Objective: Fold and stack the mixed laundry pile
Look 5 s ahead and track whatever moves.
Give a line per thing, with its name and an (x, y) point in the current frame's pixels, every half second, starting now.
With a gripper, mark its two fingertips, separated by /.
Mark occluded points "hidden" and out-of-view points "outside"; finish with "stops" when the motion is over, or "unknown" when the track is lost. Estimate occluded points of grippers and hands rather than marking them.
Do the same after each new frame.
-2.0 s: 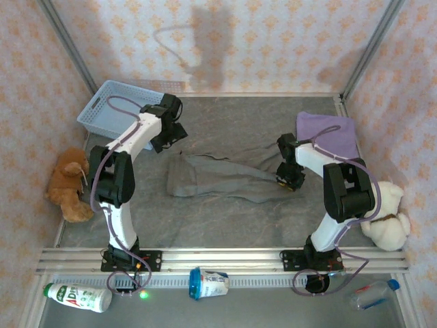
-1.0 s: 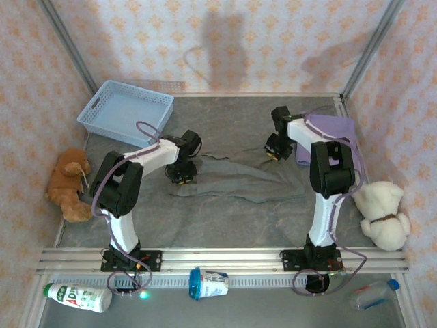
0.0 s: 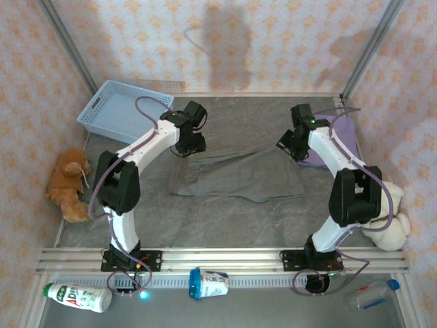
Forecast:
grey trousers: (238, 172) (237, 171) (237, 171) (238, 172) (237, 172) (236, 171) (231, 171) (227, 172) (224, 173) (224, 173) (227, 171)
robot's left gripper: (192, 153)/(200, 151) (197, 155)/(202, 154) (184, 145)/(195, 142) (168, 164)/(187, 159) (179, 174)/(193, 171) (183, 168)/(184, 168) (169, 163)/(170, 163) (169, 171)/(170, 171) (148, 171)/(163, 167) (160, 185)/(173, 179) (174, 173)/(174, 173)
robot's right gripper: (281, 148)/(290, 156) (272, 179)/(280, 184) (272, 177)/(283, 183) (265, 155)/(285, 167) (266, 156)/(287, 168) (265, 159)/(278, 166) (232, 162)/(237, 164) (228, 167)/(230, 168) stops

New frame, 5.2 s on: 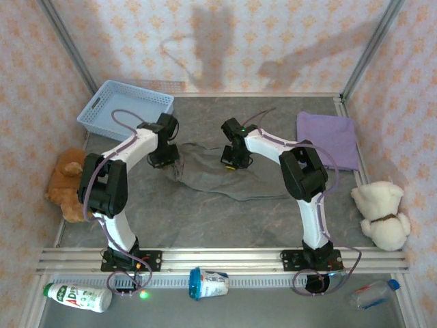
grey trousers: (229, 171) (232, 167) (235, 167) (235, 166) (241, 166) stops
robot's left gripper: (168, 164)/(169, 164) (186, 143)/(186, 143) (186, 145)/(186, 146) (188, 139)/(189, 139) (227, 150)/(227, 150) (239, 156)/(239, 156) (229, 146)/(230, 146) (238, 147)/(245, 150) (210, 142)/(235, 147) (212, 163)/(212, 163) (213, 171)/(213, 171)
robot's right gripper: (230, 167)/(230, 167) (220, 162)/(220, 162) (243, 152)/(247, 154) (267, 168)/(273, 172) (266, 169)/(271, 172) (266, 169)/(271, 172) (266, 169)/(271, 172) (266, 169)/(271, 172) (273, 166)/(282, 171) (256, 164)/(271, 171) (251, 172)/(257, 174)

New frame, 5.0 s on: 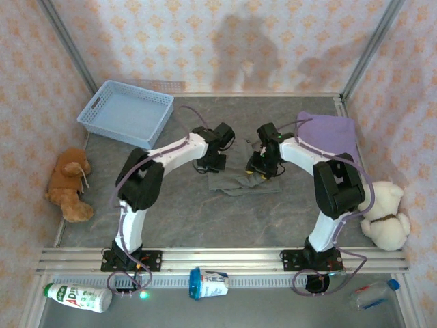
grey trousers: (243, 167) (255, 165) (256, 167) (251, 164) (246, 161) (246, 162) (245, 165) (246, 166) (245, 169) (246, 172) (247, 174)
robot's left gripper: (213, 170)/(213, 170) (209, 170)/(210, 170) (204, 170)/(205, 170) (209, 170)/(209, 170) (216, 168)/(216, 168) (212, 166)/(212, 166) (212, 166)/(212, 166) (204, 163)/(206, 163) (216, 149)/(221, 149) (219, 158)/(222, 158) (220, 160)/(227, 159)
robot's right gripper: (250, 172)/(258, 176) (269, 162)/(270, 162) (259, 175)/(259, 176) (242, 159)/(242, 159) (248, 147)/(248, 147) (256, 150)/(257, 150) (250, 183)/(253, 186) (271, 153)/(283, 163) (263, 157)/(272, 165) (272, 166)/(272, 166) (273, 180)/(278, 185)

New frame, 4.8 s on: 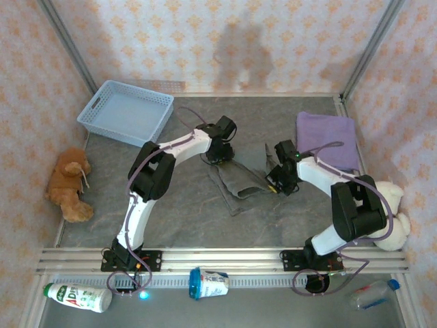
grey trousers: (247, 174) (247, 174) (246, 176) (245, 178) (244, 180) (244, 182) (244, 183) (240, 183) (236, 184) (248, 173) (259, 161)
robot's left gripper: (221, 160)/(226, 159) (214, 150)/(226, 151) (232, 179)/(244, 186) (234, 190)/(234, 190) (226, 192)/(233, 198) (218, 155)/(224, 156) (211, 172)/(213, 172) (198, 160)/(209, 162) (203, 184)/(214, 185) (204, 184)/(215, 185) (196, 165)/(213, 163)
robot's right gripper: (273, 188)/(274, 188) (280, 159)/(292, 167) (273, 161)/(283, 169) (271, 170)/(279, 177) (273, 167)/(281, 175) (261, 139)/(265, 143) (257, 153)/(261, 157) (254, 146)/(272, 158) (241, 163)/(262, 172) (246, 168)/(248, 169) (263, 148)/(264, 149)

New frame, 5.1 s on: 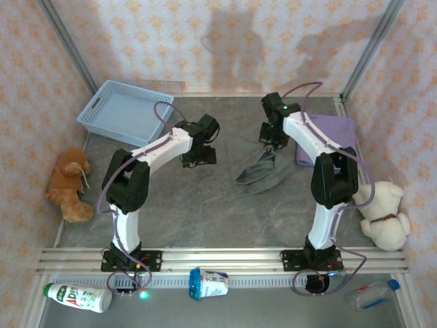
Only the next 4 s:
grey trousers: (262, 159) (290, 147) (309, 128) (327, 129) (331, 139) stops
robot's left gripper: (192, 164)/(209, 162) (184, 168)/(201, 167) (178, 175)/(195, 175) (176, 174)/(193, 174) (163, 164)/(185, 161) (128, 163)/(152, 159) (124, 163)/(149, 159) (121, 155)/(145, 150) (128, 157)/(152, 153)
robot's right gripper: (270, 143)/(271, 143) (302, 127)/(303, 127) (312, 105)/(313, 106) (342, 113)/(344, 114) (341, 115)/(363, 127) (301, 151)/(324, 161) (296, 153)/(319, 159) stops

